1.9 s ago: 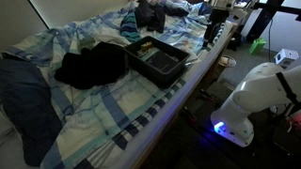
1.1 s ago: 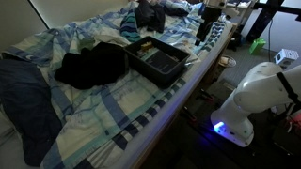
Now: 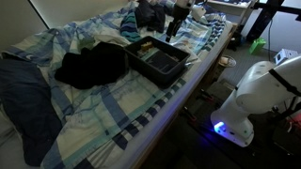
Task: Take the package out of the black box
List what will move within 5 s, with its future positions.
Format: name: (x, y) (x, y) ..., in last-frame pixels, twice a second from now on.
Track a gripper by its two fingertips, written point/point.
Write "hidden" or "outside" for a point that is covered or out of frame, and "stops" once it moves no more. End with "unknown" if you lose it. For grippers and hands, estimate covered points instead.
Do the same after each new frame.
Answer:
gripper: (173, 36)/(168, 41) (173, 36)/(167, 42) (171, 40)/(164, 46) (167, 46)/(159, 51) (166, 51)/(158, 56) (165, 51)/(156, 56) (163, 55)/(154, 60) (160, 53)/(151, 57) (157, 52)/(148, 56) (157, 55)/(149, 59) (155, 57)/(152, 58)

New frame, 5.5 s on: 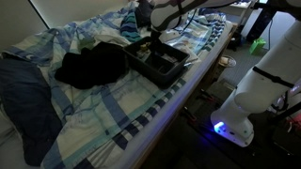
dark flat package: (158, 62) (159, 53) (160, 45) (162, 36) (169, 34) (176, 31) (182, 30) (179, 34) (184, 38) (186, 42) (186, 47)
gripper: (153, 55)/(152, 55) (152, 46)/(152, 46) (154, 33)/(153, 33) (159, 21)/(159, 21) (167, 15)/(167, 15) (180, 9)/(180, 9) (182, 15)/(181, 14) (179, 19)/(179, 19) (183, 25)/(182, 25) (185, 33)/(185, 33) (185, 38)/(185, 38)

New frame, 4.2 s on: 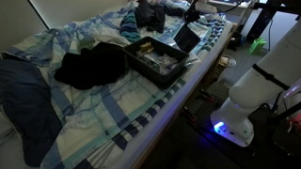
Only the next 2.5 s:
dark flat package: (186, 39) (186, 44) (185, 50) stops
gripper: (185, 26)/(185, 26) (185, 37)/(185, 37) (186, 37)/(186, 37) (193, 26)/(186, 25) (190, 14)/(178, 13) (186, 14)/(174, 13)

